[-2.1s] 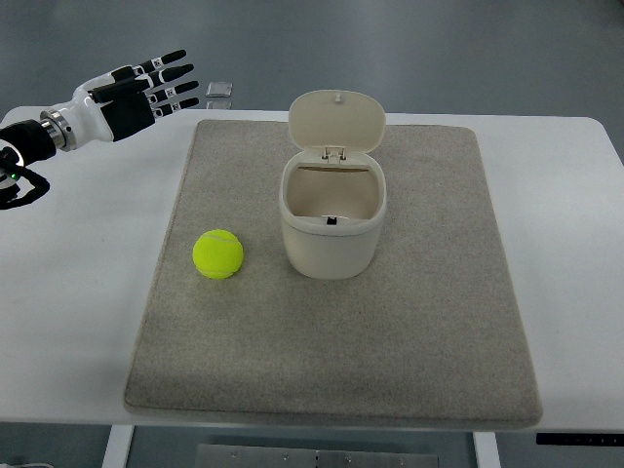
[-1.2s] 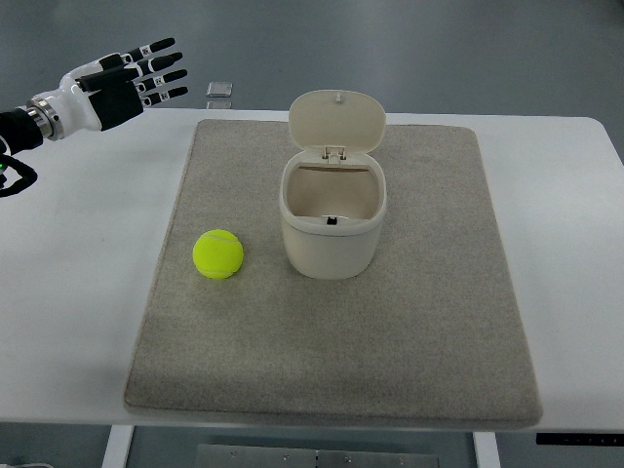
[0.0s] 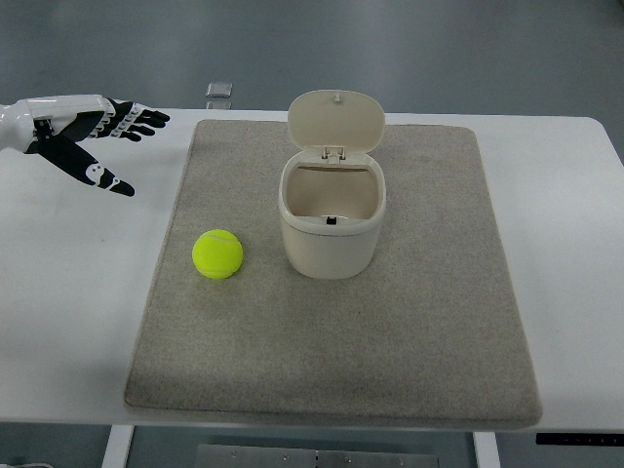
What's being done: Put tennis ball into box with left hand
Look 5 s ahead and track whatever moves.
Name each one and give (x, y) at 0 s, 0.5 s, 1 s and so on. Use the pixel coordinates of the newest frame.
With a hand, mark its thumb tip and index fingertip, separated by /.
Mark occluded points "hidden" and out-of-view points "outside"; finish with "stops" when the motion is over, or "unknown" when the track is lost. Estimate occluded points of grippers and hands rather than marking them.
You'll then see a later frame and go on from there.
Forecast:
yellow tennis ball: (217, 254) (217, 254) (217, 254) (217, 254) (217, 254) (217, 255) (211, 261) (198, 244) (186, 225) (199, 177) (230, 170)
black and white robot hand: (134, 192)/(169, 118) (128, 235)/(188, 160) (157, 259)/(226, 195) (177, 278)/(249, 226) (184, 280)/(255, 230) (185, 282)/(254, 236) (190, 279)/(239, 250) (177, 263)/(227, 234) (165, 244)/(215, 213) (177, 197)/(233, 164) (204, 183)/(266, 162)

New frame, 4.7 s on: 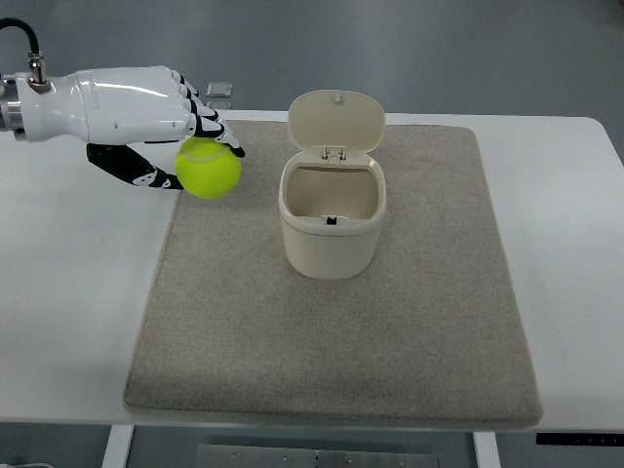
yellow tennis ball: (208, 167) (240, 171) (285, 176) (314, 179) (329, 188) (348, 209) (354, 224) stops
black and white robot hand: (184, 185)/(244, 155) (214, 182)/(277, 165) (261, 185)/(321, 171) (291, 188)/(349, 175) (291, 190)/(352, 176) (244, 194)/(312, 179) (174, 191)/(237, 164) (161, 164)/(203, 113) (162, 126)/(178, 46) (166, 81)/(160, 19) (176, 66)/(169, 38)

